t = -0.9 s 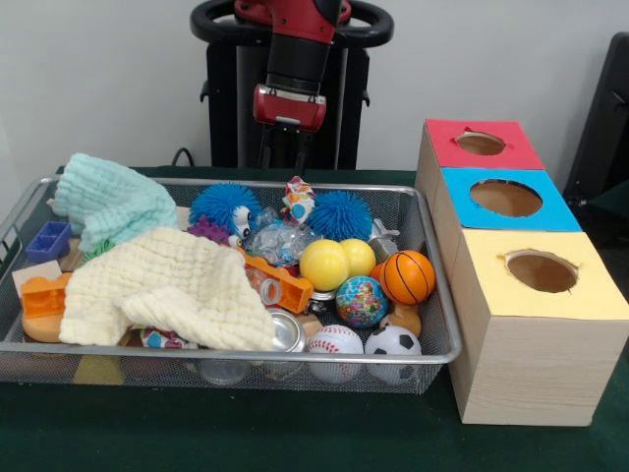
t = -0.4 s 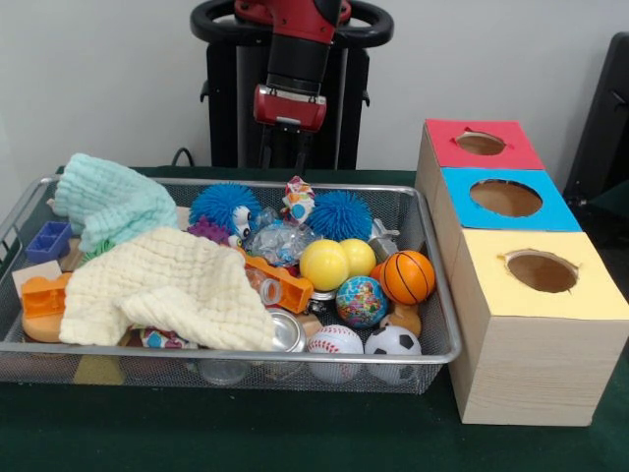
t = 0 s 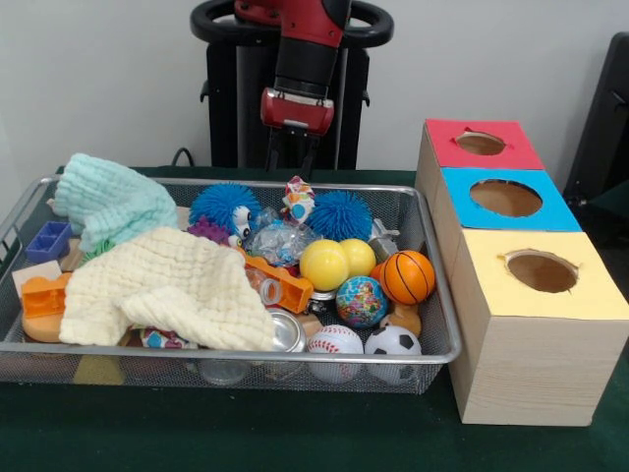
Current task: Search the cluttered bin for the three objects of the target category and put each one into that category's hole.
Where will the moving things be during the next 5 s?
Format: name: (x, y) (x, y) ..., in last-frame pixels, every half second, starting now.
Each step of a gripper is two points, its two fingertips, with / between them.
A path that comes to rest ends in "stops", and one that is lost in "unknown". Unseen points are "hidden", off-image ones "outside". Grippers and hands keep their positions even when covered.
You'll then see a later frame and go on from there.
gripper: (299, 174)/(273, 170) (305, 178)/(279, 174) (305, 178)/(279, 174) (288, 177)/(262, 172) (280, 176)/(253, 170) (280, 174)/(254, 169) (284, 173)/(256, 168) (284, 165)/(256, 161) (290, 164)/(263, 161) (303, 162)/(276, 161) (307, 169)/(280, 168)

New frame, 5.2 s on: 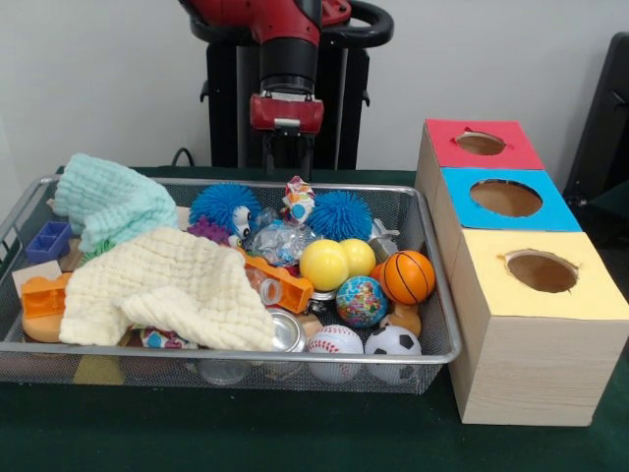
gripper: (299, 178)/(271, 176) (287, 180)/(260, 178) (296, 149)/(270, 149) (297, 140)/(268, 139) (292, 128)/(263, 126) (291, 121)/(261, 120) (294, 122)/(264, 121) (299, 123)/(268, 122) (320, 132)/(290, 132) (325, 127)/(296, 127) (324, 130)/(295, 129)

